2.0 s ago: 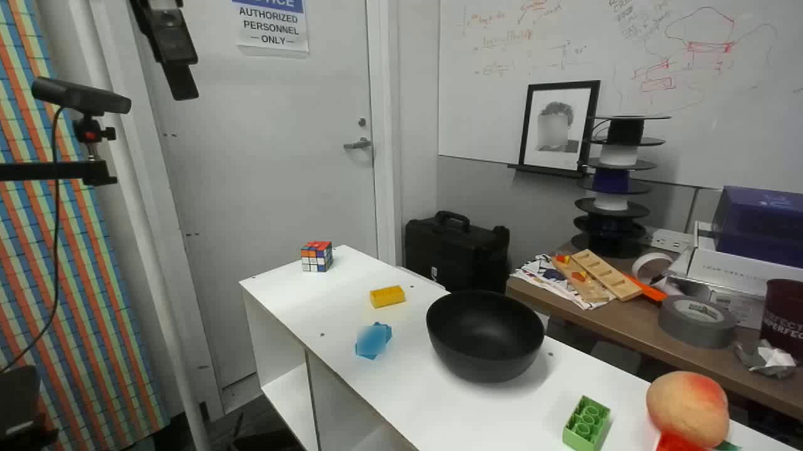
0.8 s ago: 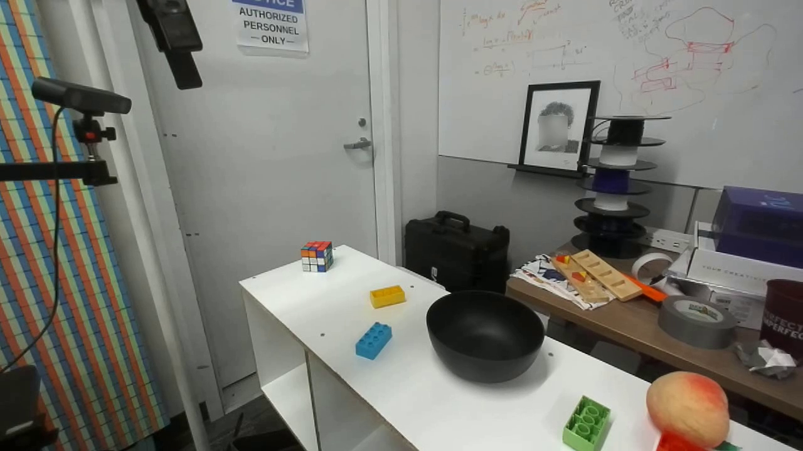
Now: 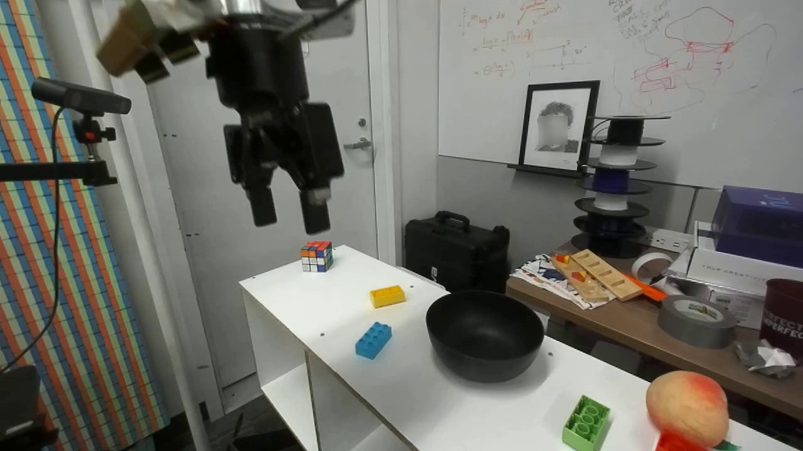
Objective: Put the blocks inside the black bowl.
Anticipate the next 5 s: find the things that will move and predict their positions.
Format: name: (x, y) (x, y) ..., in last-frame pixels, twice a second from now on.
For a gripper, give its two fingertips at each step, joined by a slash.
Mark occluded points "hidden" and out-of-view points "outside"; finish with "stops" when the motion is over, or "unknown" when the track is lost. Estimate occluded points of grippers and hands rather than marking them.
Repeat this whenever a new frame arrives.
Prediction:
blue block: (373, 340) (373, 340) (373, 340) (373, 340) (373, 339) (377, 336) (380, 332) (406, 247) (482, 233) (517, 285) (498, 347)
gripper: (318, 228)/(269, 223) (369, 351)/(307, 333) (389, 363)/(331, 352) (396, 356)/(345, 350) (385, 347)/(341, 344) (400, 335)/(382, 336) (395, 331)/(376, 328) (411, 243)/(394, 238) (495, 238)/(478, 228) (531, 293)/(519, 277) (518, 330)/(504, 306)

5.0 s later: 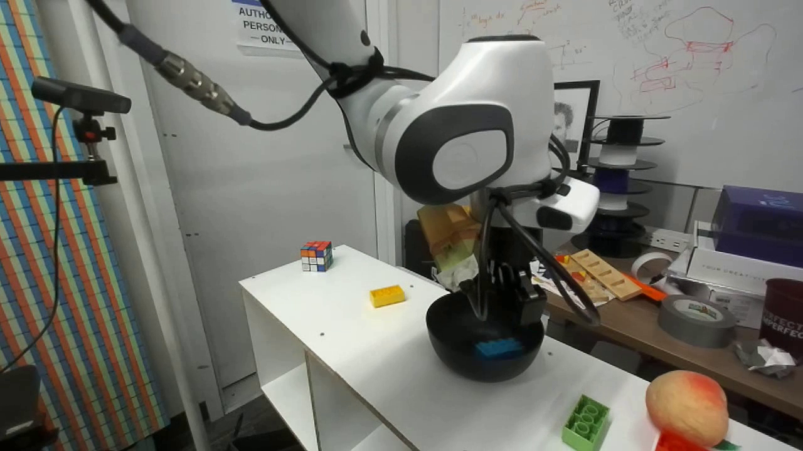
blue block: (498, 347) (481, 344) (464, 342) stops
yellow block: (388, 296) (388, 296) (388, 296) (388, 296) (388, 296) (388, 296) (390, 299) (382, 267) (399, 205) (485, 205) (505, 245)
gripper: (518, 330)/(504, 306) (489, 311)/(464, 273) (404, 289)/(376, 264) (384, 300)/(356, 280) (390, 302)/(364, 281) (390, 308)/(367, 289) (389, 305)/(379, 296) (385, 287)/(375, 279) (395, 212)/(385, 204) (485, 213)/(473, 200) (502, 264)/(493, 247)

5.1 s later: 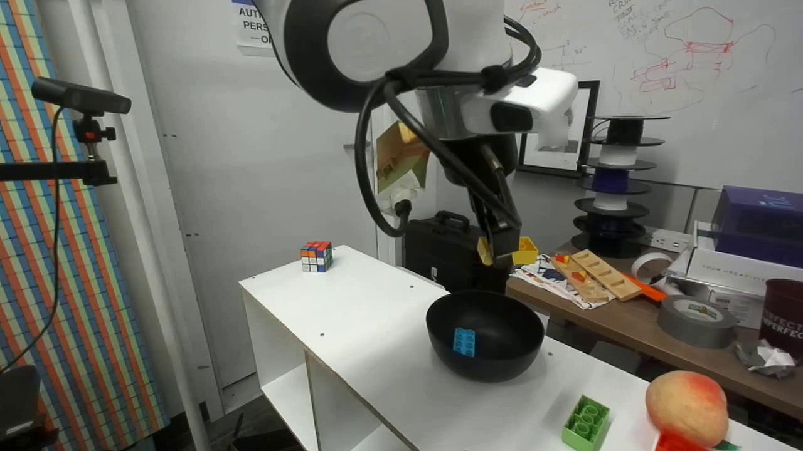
yellow block: (507, 251) (505, 270) (501, 299) (492, 336) (489, 345) stops
gripper: (503, 265)/(494, 248) (500, 278)/(493, 260) (501, 315)/(496, 297) (492, 319)/(480, 285) (515, 266)/(483, 224) (588, 277)/(521, 225) (663, 358)/(560, 287) outside/(576, 390) outside/(587, 404) outside/(573, 419) outside/(556, 407)

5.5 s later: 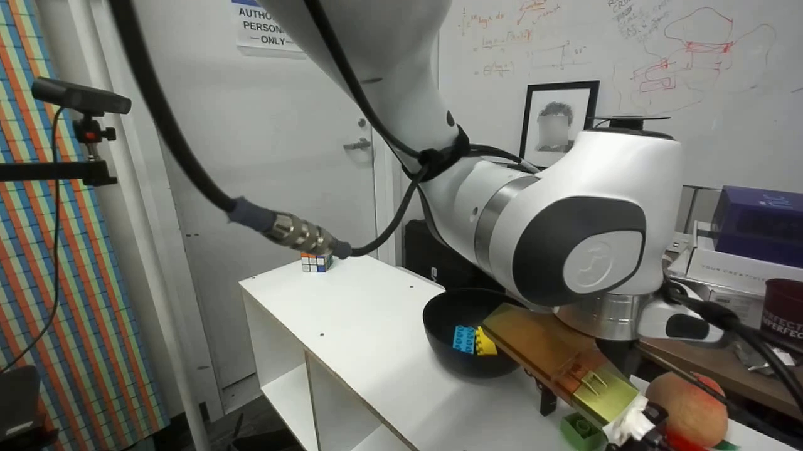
green block: (586, 426) (587, 428) (563, 384) (526, 365) (487, 352) (467, 345) stops
gripper: outside/(548, 415) outside/(572, 434) (589, 421)/(560, 402) (497, 316)/(476, 309) (500, 318)/(460, 305) (536, 291)/(484, 264) (666, 286)/(598, 226) (774, 343)/(712, 244) (763, 344)/(713, 245) (759, 344)/(715, 245) outside

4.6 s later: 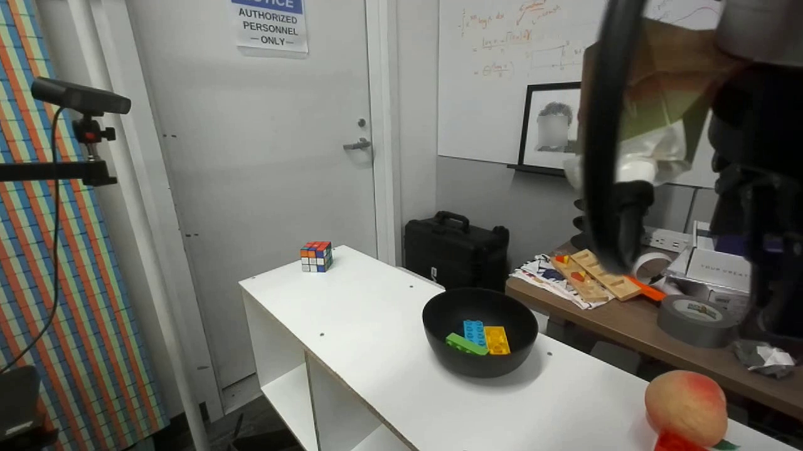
red block: (679, 446) (679, 446) (679, 446) (679, 446) (679, 446) (679, 446) (682, 448) (685, 449) (686, 444) (684, 431) (653, 404)
gripper: (763, 341)/(729, 242) outside outside outside outside outside outside outside outside outside (698, 436)/(696, 412)

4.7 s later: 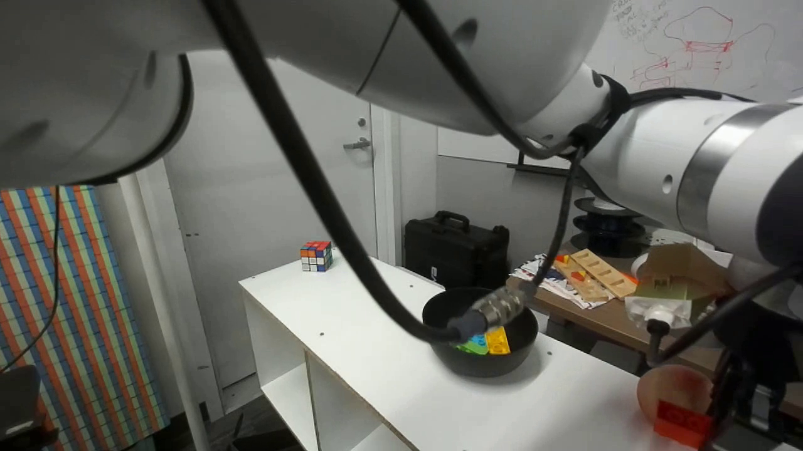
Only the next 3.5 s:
blue block: (474, 335) (465, 330) (456, 326) (450, 323) stops
yellow block: (497, 340) (487, 334) (477, 329) (470, 326) stops
green block: (467, 345) (459, 340) (451, 336) (445, 333) stops
red block: (684, 425) (626, 386) (568, 347) (517, 315) (481, 298) (444, 281) (446, 300) (467, 313)
black bowl: (479, 332) (469, 327) (460, 323) (452, 319) stops
gripper: outside/(717, 444) (673, 414)/(669, 392) (598, 373)/(590, 354) (530, 316)/(522, 300) (478, 275)/(472, 258) (448, 290)/(443, 272) (455, 295)/(450, 277) (468, 308)/(456, 263)

